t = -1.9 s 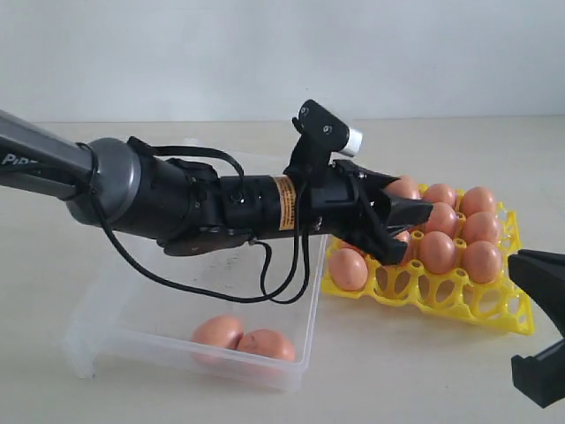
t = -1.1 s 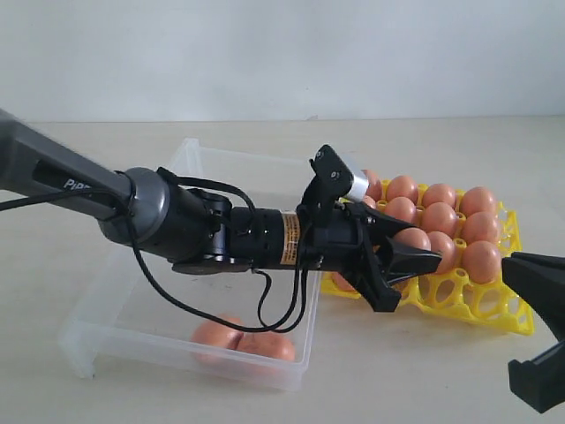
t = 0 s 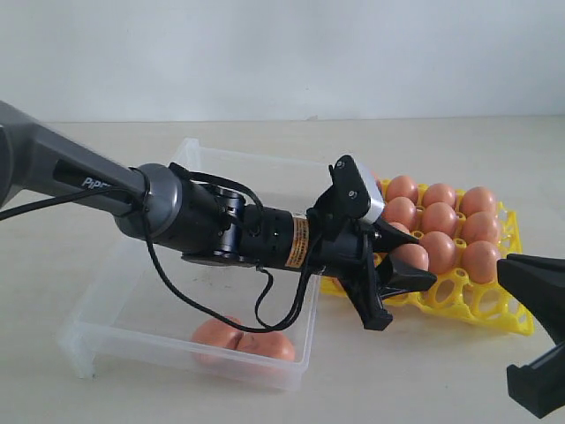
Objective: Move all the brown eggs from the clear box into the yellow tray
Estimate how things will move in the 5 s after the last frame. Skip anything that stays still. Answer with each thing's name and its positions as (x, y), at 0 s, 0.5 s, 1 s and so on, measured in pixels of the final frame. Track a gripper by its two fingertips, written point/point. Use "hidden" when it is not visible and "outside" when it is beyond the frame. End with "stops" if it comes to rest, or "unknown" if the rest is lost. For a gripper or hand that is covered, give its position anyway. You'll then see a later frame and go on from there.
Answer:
brown egg: (409, 261) (407, 262) (412, 261) (412, 261) (407, 263) (401, 265) (395, 268) (393, 270) (391, 272) (391, 271) (391, 263)
robot's left gripper: (422, 251)/(437, 286) (420, 252)/(433, 288) (423, 252)/(436, 288) (423, 250)/(437, 285) (419, 243)/(437, 281) (419, 231)/(442, 272) (434, 227)/(444, 243) (379, 170)/(381, 173) (236, 240)/(238, 243) (214, 257)/(217, 260) (213, 257)/(216, 260)
robot's right gripper: (497, 269)/(497, 269) (497, 269)/(497, 269) (497, 269)/(497, 269) (496, 270)/(496, 270) (496, 270)/(496, 270) (496, 270)/(496, 270) (496, 270)/(496, 270) (496, 276)/(496, 276) (402, 241)/(402, 241) (385, 249)/(385, 249) (374, 286)/(374, 286)

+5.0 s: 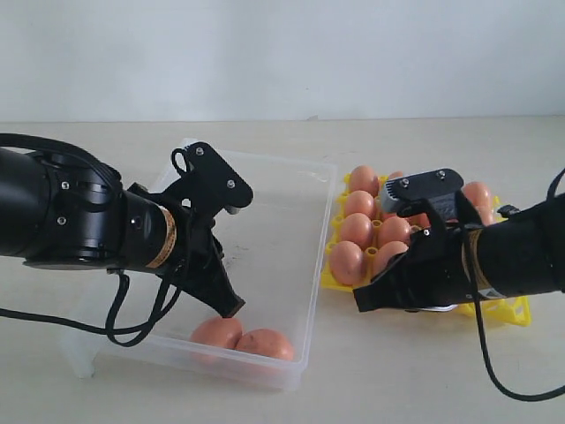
brown egg: (216, 337) (216, 337) (216, 337) (216, 337) (216, 337) (213, 338) (200, 339) (185, 344) (190, 349) (181, 349) (171, 349)
brown egg: (266, 350) (266, 350) (266, 350) (266, 350) (266, 350) (266, 351) (264, 357) (256, 368) stops
clear plastic box: (214, 264) (214, 264) (214, 264) (214, 264) (214, 264) (213, 265) (212, 269) (209, 276) stops
robot's left gripper: (213, 257)/(216, 260) (206, 258)/(208, 260) (169, 305)/(171, 308) (195, 299)/(202, 309) (206, 275)/(236, 315) (207, 304)/(233, 343) (210, 320)/(234, 358) (237, 312)/(239, 315) (210, 300)/(237, 338) (177, 311)/(201, 353) (166, 316)/(184, 362)
robot's right gripper: (374, 286)/(374, 286) (343, 289)/(343, 289) (364, 233)/(364, 233) (375, 258)/(375, 258) (376, 258)/(376, 258) (375, 258)/(375, 258) (367, 261)/(367, 261) stops

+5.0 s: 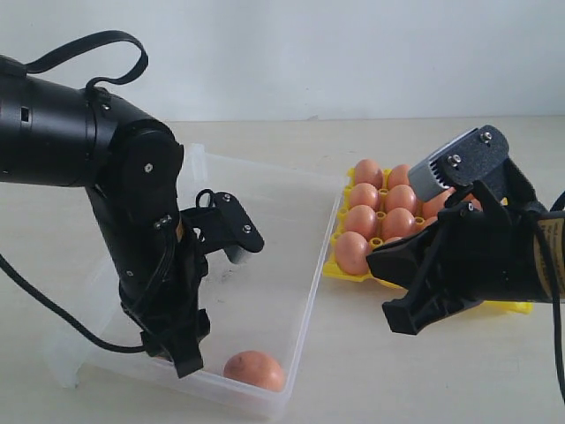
brown egg: (170, 349) (173, 354) (169, 355) (166, 359) (152, 357) (147, 344) (142, 343) (140, 350) (140, 350) hidden (276, 217)
brown egg: (254, 372) (248, 383) (248, 383) (247, 385) (245, 389) stops
clear plastic box: (207, 278) (203, 284) (203, 284) (203, 285) stops
robot's left gripper: (167, 317)/(183, 364) (174, 307)/(180, 357) (170, 311)/(173, 362) (174, 321)/(172, 373) (171, 337)/(168, 387) (160, 319)/(166, 367) (157, 318)/(169, 365) (151, 324)/(162, 368) (153, 328)/(163, 365) (211, 246)/(228, 281) (272, 206)/(295, 238)
robot's right gripper: (369, 262)/(369, 262) (367, 263)/(367, 263) (362, 266)/(362, 266) (362, 266)/(362, 266) (362, 266)/(362, 266) (362, 266)/(362, 266) (358, 269)/(358, 269) (355, 270)/(355, 270) (356, 274)/(356, 274) (370, 266)/(370, 266) (414, 187)/(414, 187)

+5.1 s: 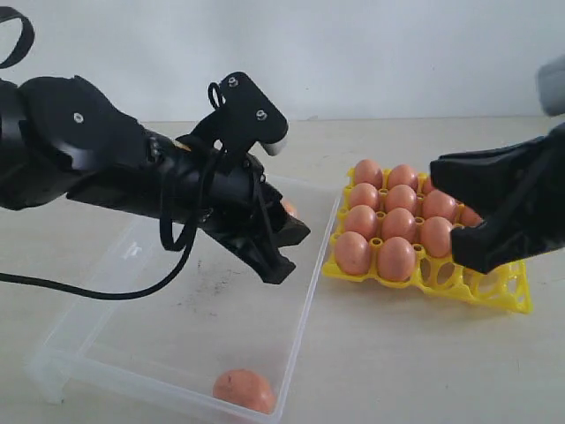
brown egg: (276, 217) (406, 226) (448, 235) (453, 242) (450, 249) (449, 251) (449, 252) (447, 258) (445, 265) stops
robot's left gripper: (277, 203)/(301, 236) (422, 223)/(440, 259) (460, 227)/(475, 258) (466, 228)/(480, 258) (460, 233)/(475, 261) (459, 239)/(474, 268) (461, 241)/(475, 270) (458, 238)/(476, 272) (514, 182)/(523, 196) (355, 229)/(356, 232) (226, 292)/(226, 296)
robot's right gripper: (426, 174)/(426, 174) (471, 156)/(471, 156) (459, 169)/(459, 169) (447, 185)/(447, 185) (446, 186)/(446, 186) (445, 187)/(445, 187) (445, 187)/(445, 187) (445, 187)/(445, 187) (445, 187)/(445, 187) (441, 191)/(441, 191) (439, 195)/(439, 195)

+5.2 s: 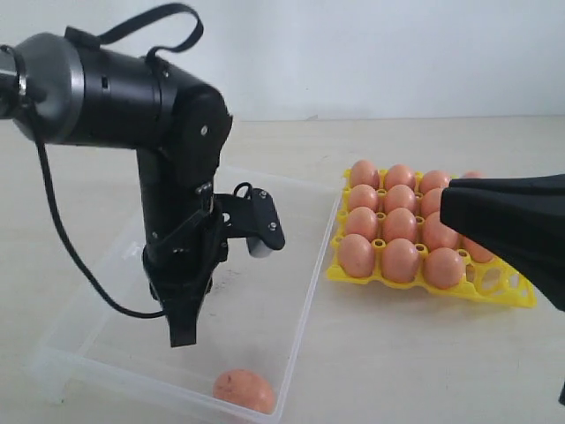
brown egg: (244, 391) (244, 391) (244, 391) (244, 391) (244, 391) (244, 393) (250, 388) (255, 375) (259, 356) (269, 309) (418, 207)
robot's left gripper: (184, 315)/(184, 318) (190, 292)/(191, 296) (201, 292)/(205, 325) (205, 290)/(208, 348) (225, 325)/(217, 387) (251, 340)/(236, 404) (254, 355)/(244, 406) (260, 354)/(252, 412) (267, 349)/(264, 394) (272, 325)/(271, 367) (435, 194)/(452, 245)
robot's right gripper: (437, 200)/(437, 200) (428, 215)/(428, 215) (426, 217)/(426, 217) (426, 218)/(426, 218) (426, 218)/(426, 218) (426, 218)/(426, 218) (423, 223)/(423, 223) (423, 224)/(423, 224) (422, 226)/(422, 226) stops

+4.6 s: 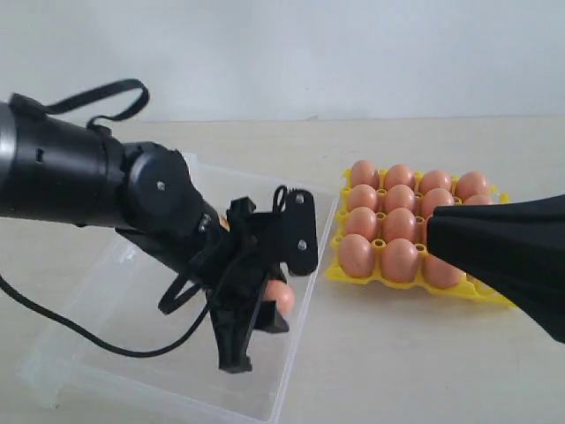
brown egg: (400, 261) (400, 261) (400, 261) (400, 261) (400, 261) (400, 261) (405, 263) (413, 267) (422, 271) stops
brown egg: (444, 269) (444, 269) (444, 269) hidden hidden hidden hidden hidden (465, 273) stops
brown egg: (271, 299) (429, 210) (487, 221) (501, 228) (503, 243) (500, 246) (504, 244) (515, 249) (531, 255) (542, 256) (551, 255)
yellow egg tray: (429, 237) (429, 237) (429, 237) (429, 237) (429, 237) (429, 237) (432, 237) (438, 240) (443, 242) stops
robot's left gripper: (279, 297)/(279, 340) (478, 188)/(497, 237) (512, 215)/(526, 252) (532, 234)/(541, 269) (527, 241)/(535, 275) (522, 236)/(531, 269) (526, 239)/(536, 270) (539, 246)/(550, 278) (552, 250)/(562, 285) outside outside
robot's right gripper: (422, 228)/(422, 228) (422, 231)/(422, 231) (422, 231)/(422, 231) (430, 223)/(430, 223) outside outside outside outside outside outside outside

